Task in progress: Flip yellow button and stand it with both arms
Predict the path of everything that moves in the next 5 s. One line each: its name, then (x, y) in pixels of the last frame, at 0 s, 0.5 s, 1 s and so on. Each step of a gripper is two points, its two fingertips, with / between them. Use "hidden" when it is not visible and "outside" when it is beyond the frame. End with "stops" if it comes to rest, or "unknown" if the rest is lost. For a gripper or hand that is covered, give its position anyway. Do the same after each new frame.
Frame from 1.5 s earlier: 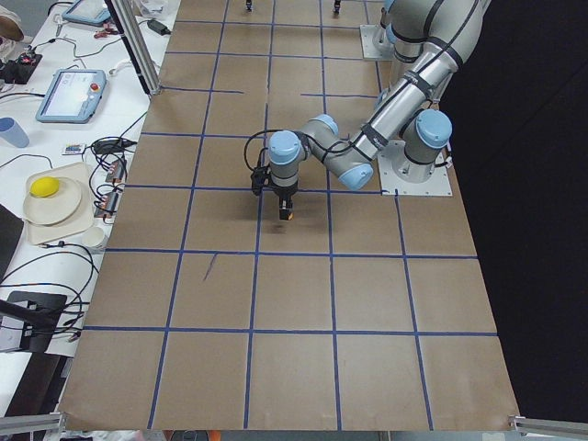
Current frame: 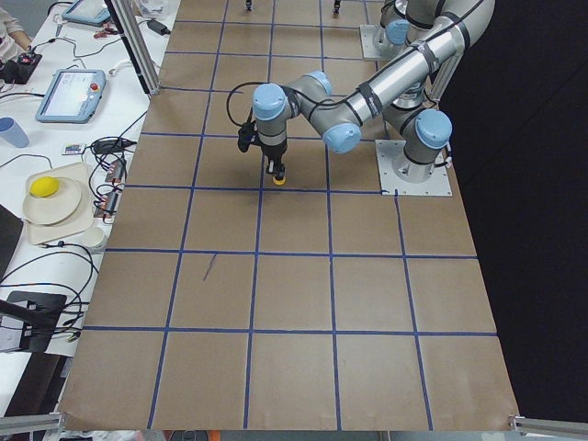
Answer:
robot's left gripper: (278, 162)/(280, 153) (284, 87)/(285, 78) (294, 30)/(292, 20) (299, 3)/outside (299, 1)/outside (298, 1)/outside stops

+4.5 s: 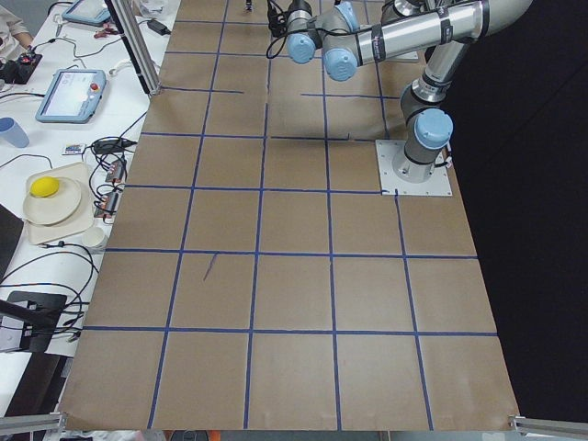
robot's left gripper: outside (301, 4)/outside (304, 14)/outside (296, 47)/(294, 19) (283, 81)/(282, 55) (272, 100)/(272, 79) (269, 81)/(267, 63) (272, 71)/(272, 53) (273, 76)/(275, 58) (267, 71)/(269, 53) (267, 71)/(270, 53)
robot's right gripper: outside outside outside outside outside outside outside outside outside outside (287, 0)/outside

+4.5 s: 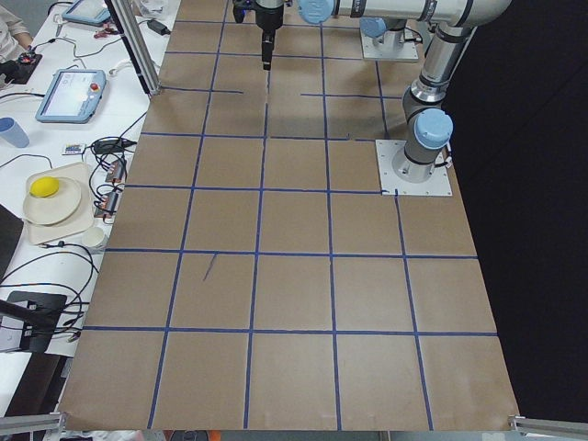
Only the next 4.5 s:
robot's left gripper: (267, 71)/(269, 53) (267, 71)/(270, 53) (266, 69)/(269, 52) (263, 67)/(267, 49) (264, 67)/(267, 49) (266, 67)/(269, 49) (266, 71)/(269, 53) (275, 70)/(278, 52) (280, 73)/(282, 55) (279, 73)/(280, 55)
robot's right gripper: outside (287, 0)/outside (288, 3)/outside (288, 4)/outside (291, 6)/outside (294, 4)/outside outside outside outside outside

